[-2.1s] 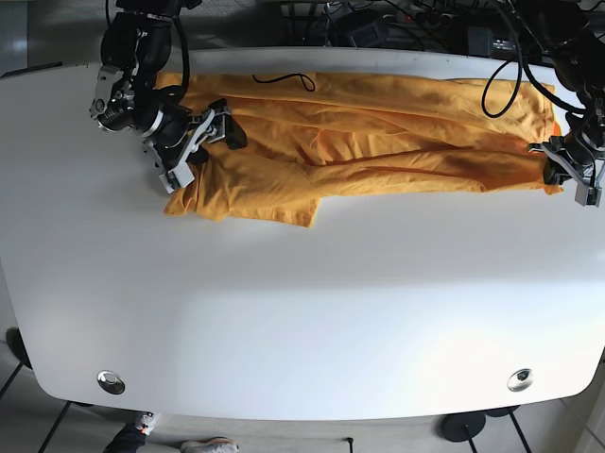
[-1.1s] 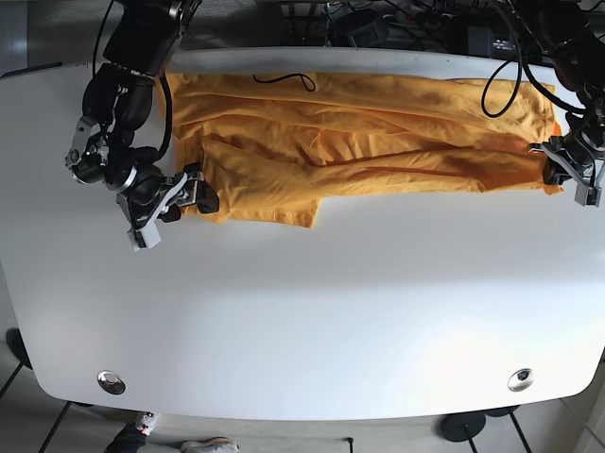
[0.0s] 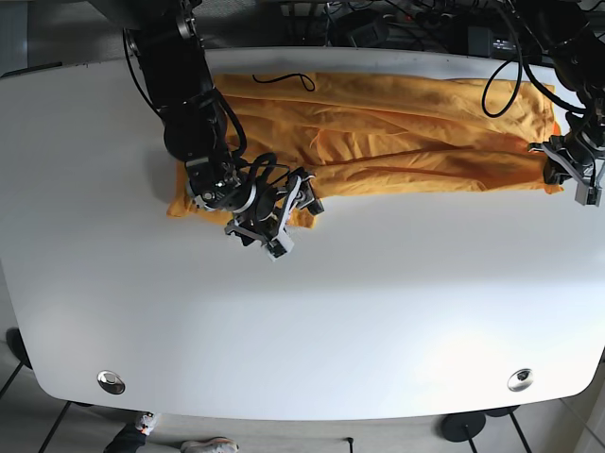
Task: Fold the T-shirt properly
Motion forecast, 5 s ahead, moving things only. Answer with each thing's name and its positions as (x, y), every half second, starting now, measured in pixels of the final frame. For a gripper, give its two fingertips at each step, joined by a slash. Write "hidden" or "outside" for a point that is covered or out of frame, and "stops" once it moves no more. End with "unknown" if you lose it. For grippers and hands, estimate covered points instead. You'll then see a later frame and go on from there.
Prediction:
orange T-shirt: (346, 141) (348, 137) (350, 134) (352, 132) (352, 133) (355, 138) (364, 163) (359, 147) (353, 132) (352, 129) (349, 145)
robot's left gripper: (553, 187)/(551, 187) (553, 188)/(552, 188) (553, 188)/(552, 188) (554, 187)/(553, 187) (553, 187)/(552, 187) (553, 188)/(552, 188) (559, 263)/(557, 263) (563, 231)/(562, 231) (557, 156)/(556, 156) (565, 153)/(543, 151) (547, 140)/(539, 140)
robot's right gripper: (311, 206)/(278, 224) (296, 209)/(294, 210) (295, 154)/(292, 156) (297, 133)/(265, 149) (242, 174)/(204, 181) (229, 172)/(227, 173) (206, 268)/(204, 269) (205, 224)/(202, 225) (206, 129)/(204, 130) (215, 154)/(177, 164) (253, 135)/(247, 137)

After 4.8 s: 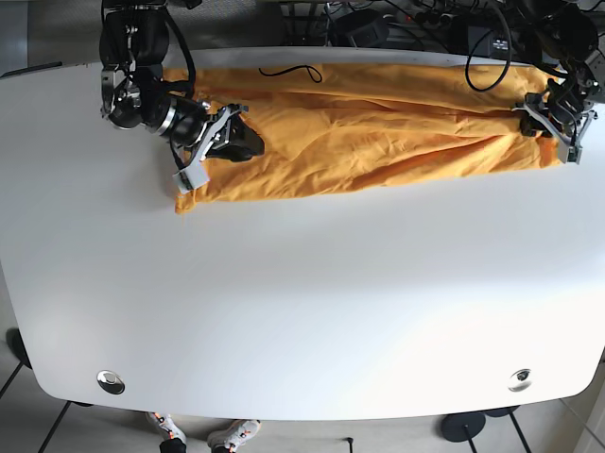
orange T-shirt: (352, 128) (333, 174) (318, 188) (319, 187) (306, 191) (289, 196) (272, 197) stops
robot's left gripper: (544, 141)/(529, 139) (514, 173)/(506, 171) (529, 193)/(510, 194) (535, 164)/(517, 168) (501, 173)/(498, 174) (409, 208)/(406, 205) (326, 226)/(320, 222) (287, 247)/(268, 238) (384, 224)/(383, 224) (379, 197)/(378, 197) (380, 197)/(379, 197)
robot's right gripper: (257, 153)/(246, 157) (196, 189)/(190, 190) (164, 201)/(158, 201) (174, 199)/(168, 199) (174, 199)/(168, 199) (175, 200)/(169, 200) (175, 201)/(170, 201) (175, 202)/(170, 202) (148, 237)/(126, 230) (134, 211)/(115, 200) (194, 209)/(170, 204)

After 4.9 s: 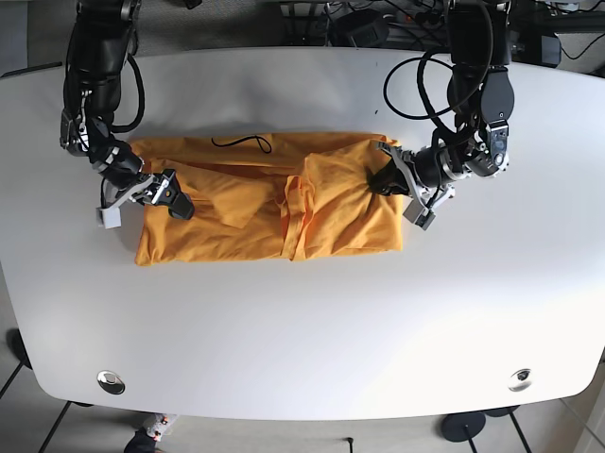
orange T-shirt: (269, 197) (273, 199) (289, 199) (315, 198) (326, 198) (328, 198) (329, 198) (338, 196) (351, 193) (352, 193) (354, 187)
robot's left gripper: (380, 197)/(379, 197) (379, 197)/(378, 197) (364, 196)/(363, 195) (364, 191)/(363, 191) (371, 194)/(370, 194) (500, 200)/(499, 200) (504, 196)/(503, 196) (502, 193)/(501, 193) (500, 187)/(499, 187) stops
robot's right gripper: (185, 210)/(163, 203) (173, 209)/(170, 209) (250, 227)/(247, 228) (323, 219)/(320, 222) (376, 182)/(335, 226) (388, 182)/(345, 230) (334, 203)/(290, 236) (348, 184)/(345, 188) (419, 130)/(392, 166) (397, 149)/(367, 175) (412, 180)/(383, 208)

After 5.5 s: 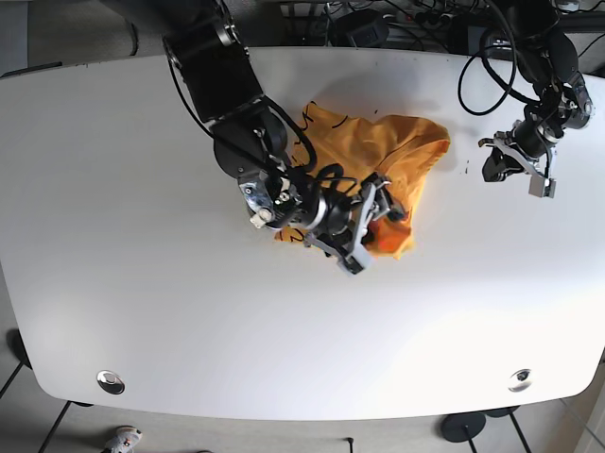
orange T-shirt: (357, 179) (357, 183) (354, 188) (342, 202) (332, 211) (333, 212) (385, 204) (511, 185) (587, 173) stops
robot's left gripper: (494, 187)/(493, 187) (423, 193)/(422, 193) (413, 154)/(412, 153) (397, 224)/(396, 223) (386, 275)/(384, 272) (352, 270)/(320, 263) (370, 230)/(339, 222) (548, 190)/(524, 182) (581, 202)/(556, 190) (458, 224)/(426, 216) (400, 66)/(370, 61)
robot's right gripper: (393, 217)/(364, 234) (328, 259)/(305, 270) (277, 233)/(272, 235) (271, 204)/(266, 206) (256, 165)/(251, 167) (193, 187)/(187, 188) (194, 199)/(189, 200) (195, 202)/(190, 203) (195, 205)/(189, 207) (154, 173)/(148, 173) (148, 81)/(143, 81)

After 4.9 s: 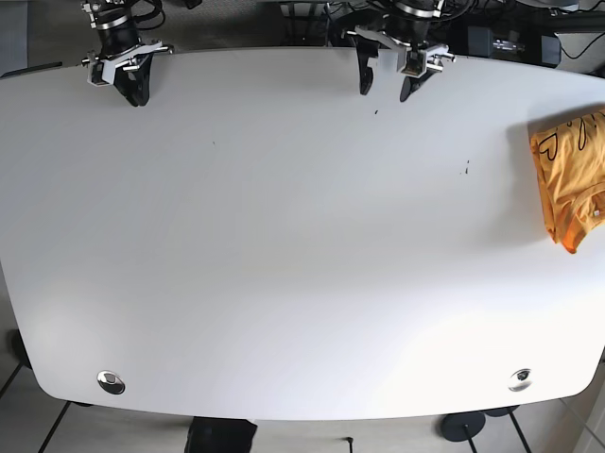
robot's left gripper: (405, 98)/(371, 92) outside outside outside outside outside (462, 66)/(452, 65) (453, 106)/(435, 105) (453, 139)/(422, 136) stops
robot's right gripper: (143, 102)/(137, 102) outside outside (198, 8)/(193, 8) (196, 3)/(192, 2) outside (138, 39)/(136, 40) (147, 108)/(145, 108) (168, 180)/(144, 186) (284, 217)/(251, 251) (306, 226)/(276, 253)

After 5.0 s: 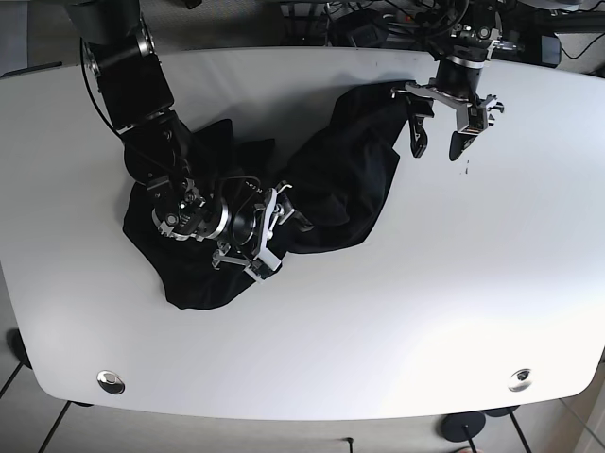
black printed T-shirt: (266, 200) (281, 212) (319, 275) (322, 320) (306, 313) (301, 316) (292, 321) (343, 360) (351, 342) (335, 261) (334, 249)
robot's left gripper: (453, 141)/(422, 137) (453, 141)/(421, 137) (445, 143)/(415, 141) (412, 167)/(382, 163) (378, 196)/(349, 195) (348, 235)/(320, 231) (379, 250)/(376, 249) (540, 406)/(537, 406) (512, 306)/(510, 305) (454, 163)/(451, 162) (522, 202)/(496, 197)
robot's right gripper: (306, 226)/(276, 253) (284, 228)/(282, 230) (343, 414)/(341, 417) outside outside outside outside outside (175, 400)/(172, 401) (152, 224)/(150, 224) (175, 216)/(172, 216)

